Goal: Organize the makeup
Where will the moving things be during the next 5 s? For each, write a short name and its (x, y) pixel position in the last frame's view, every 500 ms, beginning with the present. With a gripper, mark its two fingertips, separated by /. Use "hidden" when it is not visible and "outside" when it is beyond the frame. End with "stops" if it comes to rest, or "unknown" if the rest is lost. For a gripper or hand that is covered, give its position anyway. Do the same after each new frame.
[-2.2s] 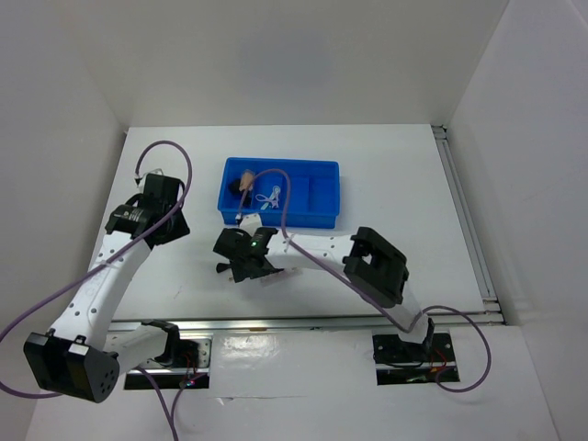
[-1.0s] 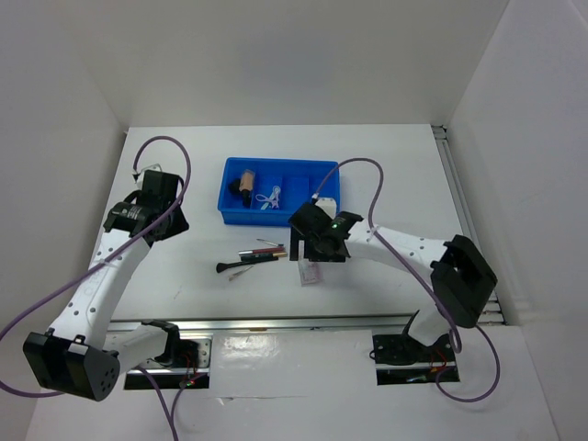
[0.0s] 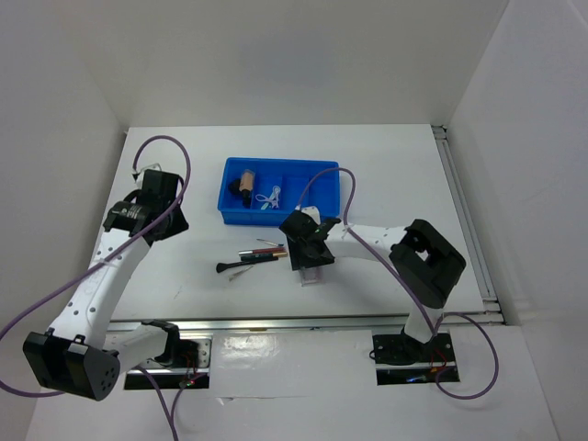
clear pink rectangular case: (310, 270) (309, 242) (301, 172) (296, 184) (298, 196) stops
robot's left gripper: (169, 230)/(180, 225) (176, 229)/(187, 224) (178, 221)/(188, 217) (175, 220)/(186, 216) (174, 220)/(185, 216) (169, 218)/(181, 214) (169, 230)/(180, 226) (174, 235)/(185, 231) (178, 253)/(188, 248) (176, 247)/(186, 243) (162, 214)/(174, 206)
robot's right gripper: (299, 266)/(320, 262) (296, 237)/(320, 235) (290, 164)/(312, 165) (285, 177)/(306, 178) (282, 186)/(309, 186) (274, 200)/(278, 198) (248, 271)/(260, 259) (252, 272)/(264, 260) (254, 265)/(266, 254) (245, 260)/(256, 248) (232, 277)/(243, 260)

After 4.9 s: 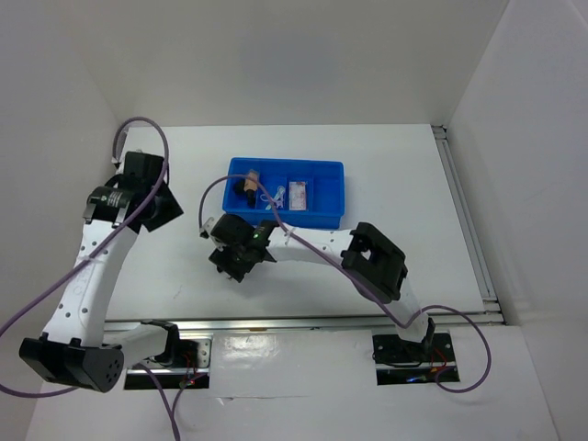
small pale pink hair clip: (241, 271) hidden hidden hidden (255, 256) (264, 183) (272, 194) hidden (273, 196) stops
robot's left gripper: (165, 220)/(177, 213) (160, 196)/(172, 187) (162, 199)/(174, 191) (163, 200)/(175, 191) (162, 201)/(175, 192) (157, 201)/(170, 192) (158, 201)/(171, 193) (158, 201)/(170, 193) (151, 202)/(164, 193) stops
robot's right gripper: (234, 276)/(245, 260) (229, 282)/(240, 265) (231, 278)/(237, 268) (236, 271)/(237, 268) (236, 253)/(237, 251) (258, 149)/(261, 149) (261, 163)/(275, 163) (253, 192)/(267, 187) (233, 263)/(246, 246) (241, 268)/(251, 252) (243, 264)/(250, 254)

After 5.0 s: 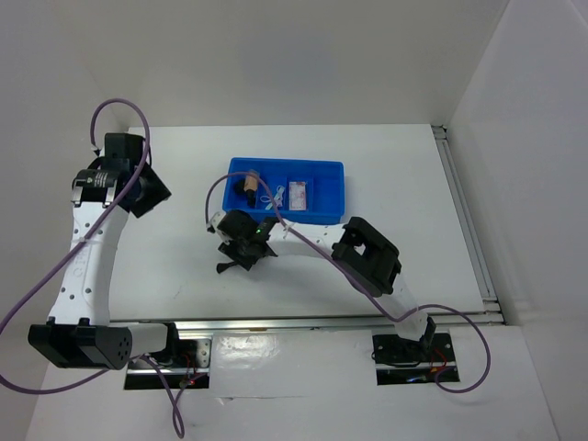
black makeup brush: (245, 260) (248, 266) (267, 201) (319, 173) (320, 192) stops
black and gold makeup pen: hidden hidden (262, 247) (262, 247) (262, 247) (262, 247) (262, 247) (262, 248) (262, 250) (265, 244) (282, 196)
red lip gloss with silver cap: hidden hidden (260, 243) (260, 243) (260, 243) (260, 243) hidden hidden hidden hidden (260, 231)
robot's right gripper: (243, 264)/(250, 254) (248, 267)/(250, 264) (261, 205)/(263, 203) (321, 172)/(324, 172) (314, 177)/(336, 179) (256, 226)/(269, 216) (253, 252)/(264, 239) (254, 253)/(265, 240) (256, 252)/(263, 245) (258, 258)/(260, 255) (278, 192)/(281, 190)

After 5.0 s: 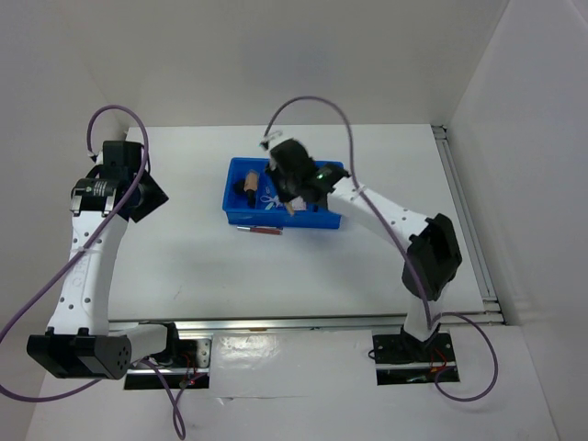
black and gold makeup pen: (282, 196) (317, 171) (334, 196) stops
red lip gloss with silver cap: (260, 231) (260, 231) (260, 231) hidden hidden hidden (260, 233) (256, 238) hidden (294, 166) (322, 179)
robot's right gripper: (278, 192)/(282, 190) (315, 169)/(319, 170) (314, 174)/(332, 175) (250, 231)/(260, 221) (253, 246)/(266, 233) (256, 241)/(268, 228) (255, 240)/(267, 228) (257, 243)/(262, 238) (251, 247)/(253, 244) (294, 166)/(298, 165) (315, 179)/(328, 179)

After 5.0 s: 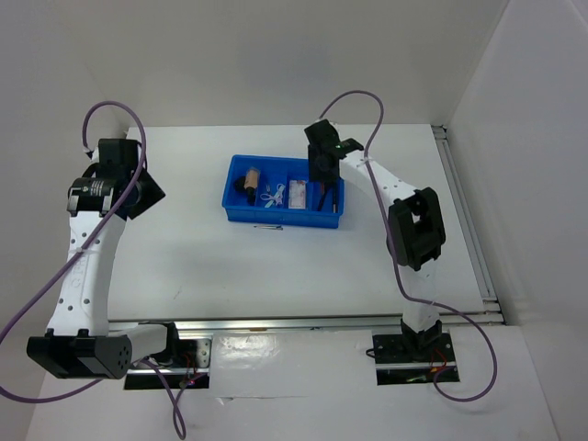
red lip gloss with silver cap: (322, 179) (316, 190) (315, 193) (316, 188) stops
thin silver metal clip: (268, 227) hidden hidden hidden (266, 231) (272, 235) (278, 192) (279, 181) (276, 185) stops
robot's left gripper: (145, 205)/(158, 196) (145, 205)/(158, 196) (145, 205)/(158, 196) (144, 206)/(157, 197) (144, 206)/(157, 197) (144, 206)/(157, 197) (144, 202)/(157, 193) (143, 202)/(156, 193) (144, 204)/(157, 195) (148, 206)/(161, 197) (160, 212)/(173, 204)
robot's right gripper: (315, 179)/(328, 179) (276, 216)/(290, 206) (254, 236)/(269, 222) (260, 233)/(275, 220) (264, 233)/(270, 228) (271, 237)/(272, 236) (282, 190)/(283, 190) (270, 173)/(271, 172) (264, 173)/(285, 173) (306, 152)/(337, 155) (403, 194)/(433, 211)

